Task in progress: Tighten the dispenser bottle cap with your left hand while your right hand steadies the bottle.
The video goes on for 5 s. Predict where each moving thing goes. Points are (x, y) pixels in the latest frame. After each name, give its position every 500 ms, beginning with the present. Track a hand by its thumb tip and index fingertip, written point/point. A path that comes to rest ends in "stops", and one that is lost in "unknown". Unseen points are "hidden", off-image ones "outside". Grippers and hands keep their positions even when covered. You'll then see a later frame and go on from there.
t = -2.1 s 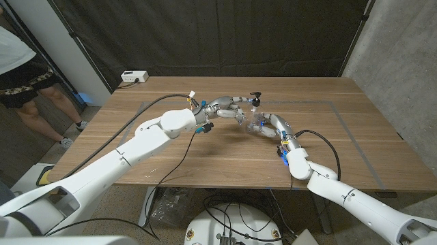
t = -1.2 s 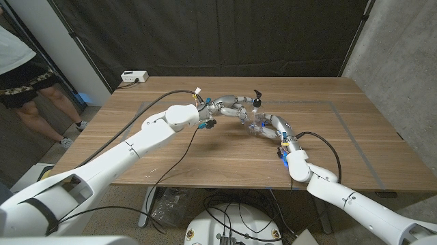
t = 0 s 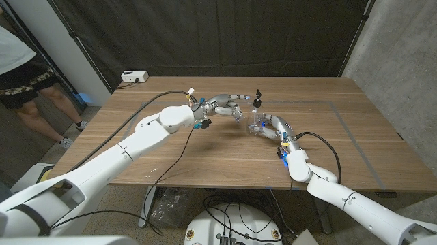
left robot hand: (241, 114)/(250, 97) (240, 117)/(249, 99) (240, 119)/(250, 101) (242, 118)/(252, 100) (244, 117)/(255, 100) (246, 117)/(256, 100) (247, 118)/(257, 101) (251, 118)/(262, 101) (256, 118)/(266, 103) (255, 118)/(265, 103) (244, 115)/(254, 98)

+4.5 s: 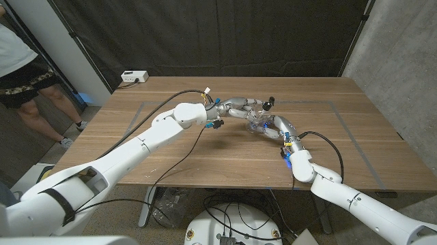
left robot hand: (255, 118)/(265, 103) (244, 115)/(254, 98) (241, 115)/(250, 98) (241, 117)/(250, 100) (242, 117)/(252, 101) stops

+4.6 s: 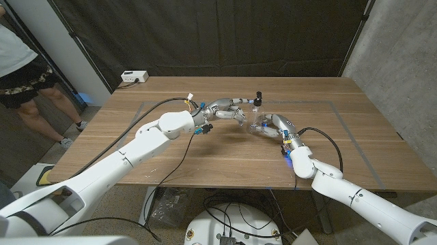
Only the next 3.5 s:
left robot hand: (243, 118)/(254, 101) (245, 117)/(256, 100) (247, 116)/(258, 99) (249, 115)/(260, 99) (249, 113)/(259, 97) (243, 110)/(253, 93) (232, 105)/(240, 85) (227, 105)/(234, 84)

